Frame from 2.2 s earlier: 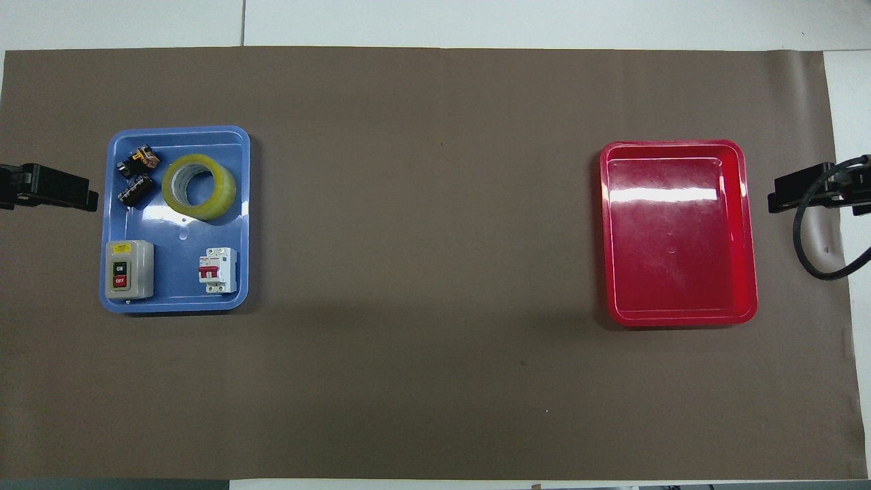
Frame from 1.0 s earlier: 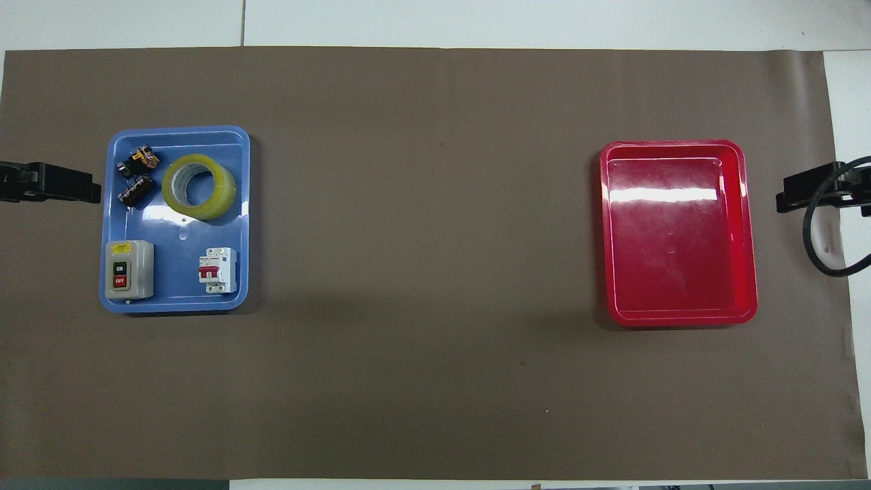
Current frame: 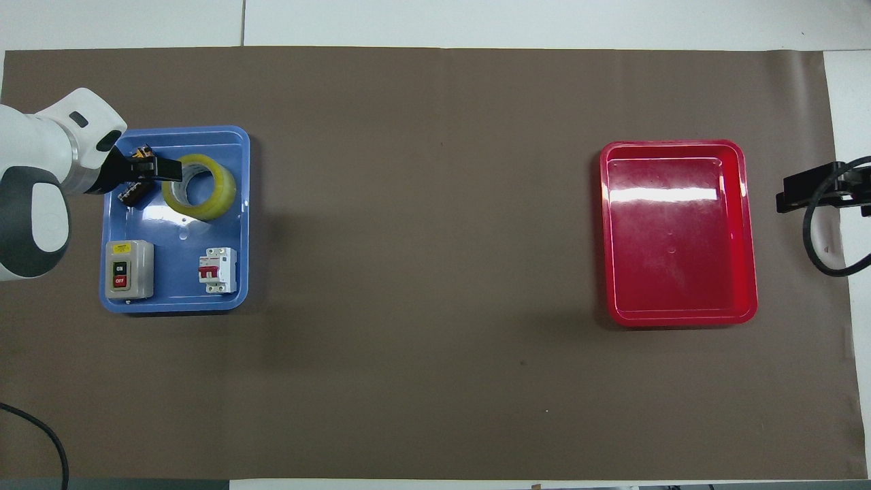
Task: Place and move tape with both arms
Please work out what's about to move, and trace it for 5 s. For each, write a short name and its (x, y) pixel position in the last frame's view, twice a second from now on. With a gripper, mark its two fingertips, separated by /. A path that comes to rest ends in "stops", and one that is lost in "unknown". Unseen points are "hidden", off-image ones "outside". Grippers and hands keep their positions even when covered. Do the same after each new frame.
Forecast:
yellow tape roll: (199, 186) (199, 186) (199, 186) (195, 182) (264, 187) (363, 208) (407, 228) stops
robot's left gripper: (172, 170)/(118, 172) (183, 173)/(133, 174) (192, 176)/(155, 177) (174, 176)/(163, 176) (238, 178)/(225, 178) (349, 204)/(338, 205) (390, 226)/(379, 227) (386, 200)/(338, 208) (297, 187)/(242, 203) (192, 197)/(131, 209) (117, 195)/(42, 202)
robot's right gripper: (867, 205)/(785, 202) (867, 205)/(785, 202) (867, 205)/(785, 202) (867, 205)/(785, 202) (867, 205)/(785, 202) (867, 205)/(785, 202) (867, 205)/(785, 202) (862, 208)/(781, 208) (849, 205)/(767, 210) (725, 207)/(652, 223) (548, 203)/(490, 213)

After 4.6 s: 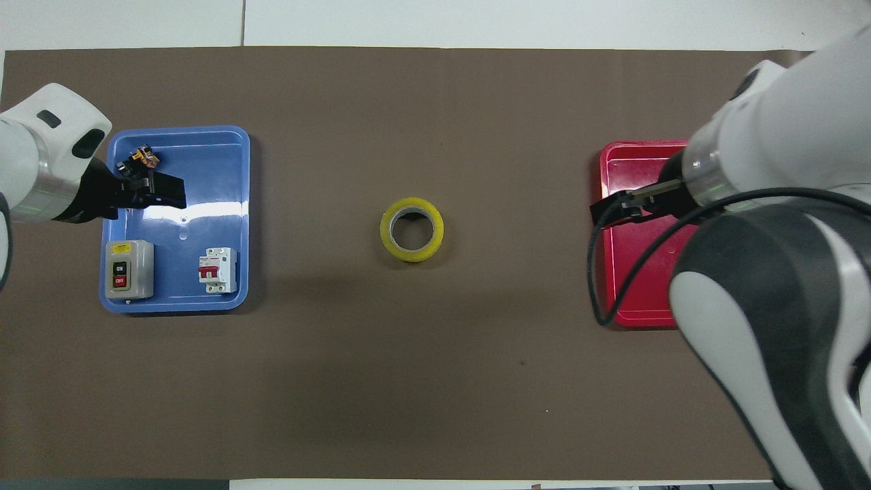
yellow tape roll: (411, 230) (411, 230) (411, 230) (411, 230) (409, 232) (436, 215) (533, 178) (652, 174) (662, 203) (668, 225) (664, 230)
robot's left gripper: (173, 196)/(109, 207) (106, 197)/(31, 204) stops
robot's right gripper: (676, 205)/(607, 220) (533, 203)/(477, 213) (468, 217)/(420, 225) (464, 219)/(418, 228) (446, 225)/(424, 230) (450, 222)/(439, 224) (572, 166)/(560, 168) (691, 166)/(679, 170) (708, 205)/(697, 209) (696, 214)/(685, 218) (707, 210)/(676, 221)

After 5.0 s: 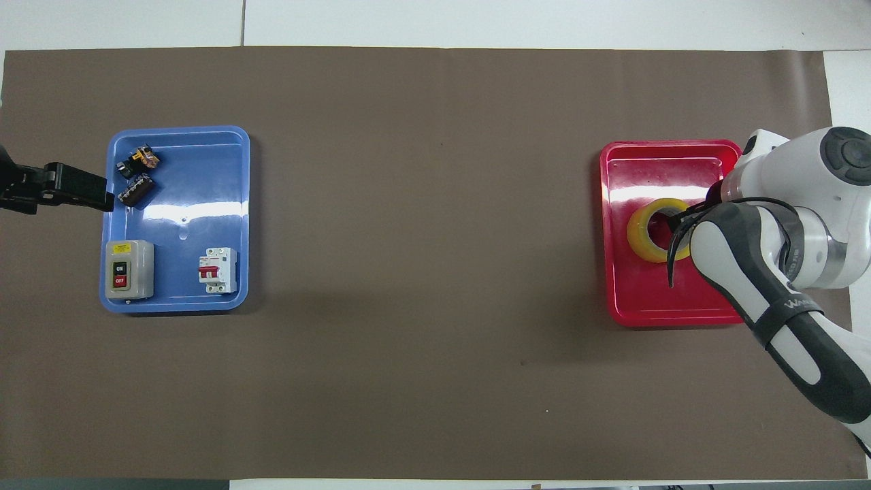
robot's right gripper: (708, 209)/(676, 221) (729, 176)/(674, 185) (787, 169)/(717, 163) outside/(794, 206) (857, 226)/(777, 214) (848, 220)/(764, 213) (851, 219)/(767, 211) (855, 218)/(770, 213) (851, 212)/(767, 213) stops

